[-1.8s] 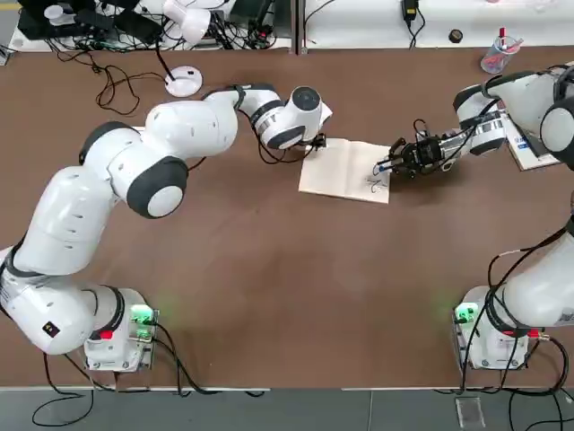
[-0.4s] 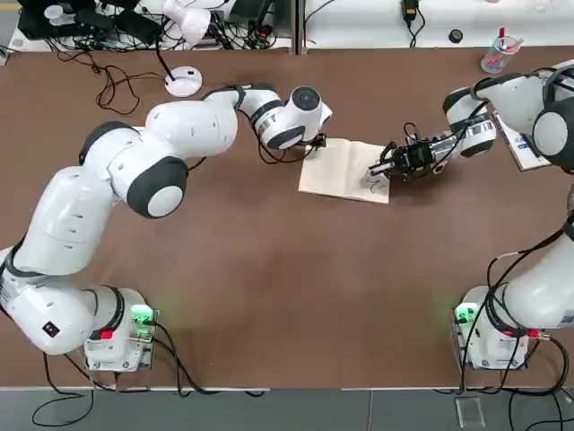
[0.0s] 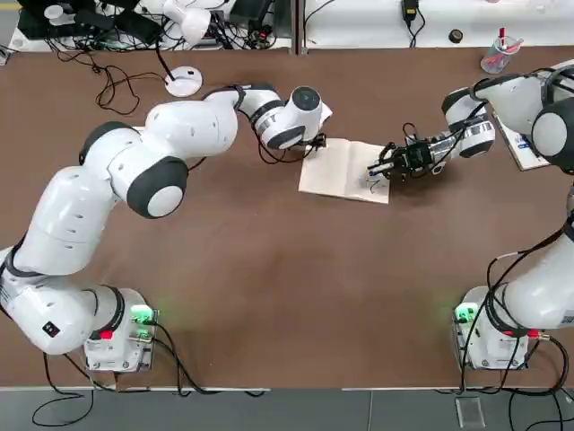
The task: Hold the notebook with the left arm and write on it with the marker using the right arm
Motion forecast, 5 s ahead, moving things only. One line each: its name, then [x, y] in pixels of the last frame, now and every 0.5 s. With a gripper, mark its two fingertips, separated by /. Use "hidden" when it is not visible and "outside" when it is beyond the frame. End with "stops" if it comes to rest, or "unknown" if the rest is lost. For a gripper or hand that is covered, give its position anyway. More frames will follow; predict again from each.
blue and white marker: [378, 171] [376, 171] [375, 171] [376, 171] [382, 161] [410, 153] [438, 145] [462, 137] [471, 133] [473, 135] [474, 137]
left gripper: [317, 149]/[292, 145] [317, 149]/[292, 145] [317, 149]/[292, 145] [317, 149]/[292, 145] [317, 149]/[292, 145] [317, 148]/[292, 144] [317, 146]/[292, 143] [317, 141]/[291, 138] [312, 119]/[283, 117] [295, 94]/[263, 92] [275, 78]/[242, 76]
right gripper: [367, 168]/[370, 175] [365, 168]/[368, 175] [364, 168]/[367, 175] [365, 167]/[368, 174] [372, 157]/[375, 164] [403, 150]/[406, 157] [434, 144]/[437, 150] [460, 138]/[464, 143] [468, 134]/[472, 138] [471, 136]/[474, 140] [471, 137]/[477, 140]

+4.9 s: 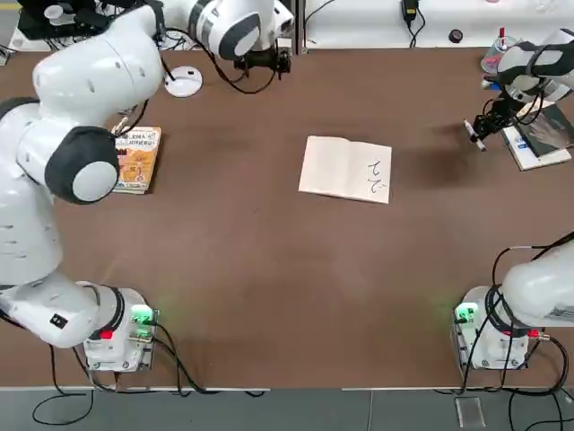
blue and white marker: [475, 136] [467, 143] stops
left gripper: [280, 79]/[247, 77] [257, 74]/[223, 71] [229, 70]/[194, 67] [196, 66]/[160, 61] [167, 64]/[130, 59] [140, 64]/[103, 60] [116, 64]/[78, 59] [102, 61]/[62, 56] [90, 57]/[48, 50] [83, 53]/[41, 48] [79, 52]/[36, 48]
right gripper: [471, 136]/[476, 140] [470, 138]/[481, 140] [467, 135]/[482, 136] [460, 112]/[480, 112] [466, 78]/[494, 76] [483, 43]/[520, 40] [496, 14]/[540, 11] [497, 10]/[541, 8] [500, 8]/[544, 6] stops

